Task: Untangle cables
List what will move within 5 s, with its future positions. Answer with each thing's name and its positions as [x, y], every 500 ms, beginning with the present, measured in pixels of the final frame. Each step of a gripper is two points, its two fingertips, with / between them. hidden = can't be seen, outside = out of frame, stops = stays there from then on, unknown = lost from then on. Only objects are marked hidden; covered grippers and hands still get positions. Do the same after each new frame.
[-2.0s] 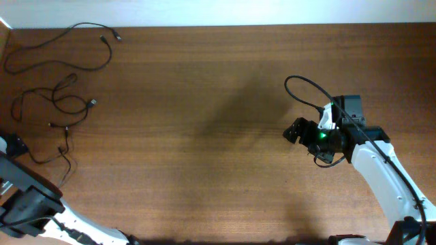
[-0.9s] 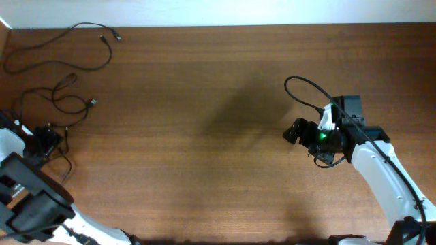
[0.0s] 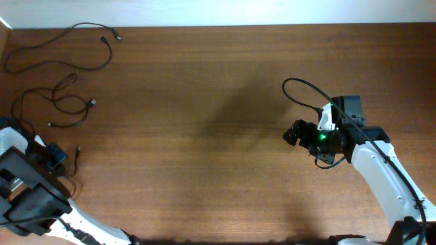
black USB cable: [45, 174] [40, 182] [37, 184] [37, 184] [37, 185] [37, 186] [37, 185] [38, 181] [39, 178] stops
robot's left gripper: [64, 173]/[65, 172] [37, 174]/[56, 158] outside/[17, 155] [15, 235]/[29, 211] [20, 236]/[32, 212] [20, 228]/[25, 215] [29, 214]/[30, 209] [33, 203]/[33, 198] [39, 195]/[41, 182] [12, 193]/[23, 169] [92, 85]/[122, 71]

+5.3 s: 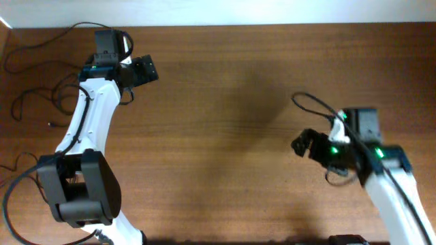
robot's left gripper: [122, 81]/[152, 70] [179, 78]/[210, 81] [179, 78]/[210, 81] [179, 78]/[210, 81] [179, 78]/[210, 81] [179, 78]/[210, 81] [179, 78]/[210, 81] [179, 78]/[210, 81] [177, 85]/[208, 88] [150, 122]/[186, 127] [148, 132]/[183, 138]
robot's right gripper: [293, 144]/[320, 157] [326, 177]/[360, 188] [326, 177]/[360, 188] [323, 161]/[356, 166] [315, 147]/[352, 144] stops

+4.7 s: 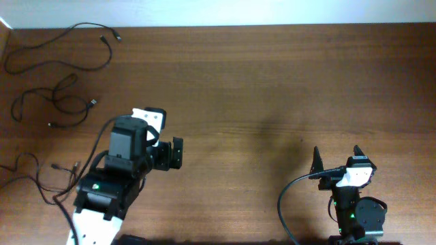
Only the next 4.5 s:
robot's left gripper: [145, 135]/[181, 141] [148, 133]/[183, 140] [141, 145]/[176, 151] [125, 149]/[160, 149] [121, 149]/[157, 149] stops

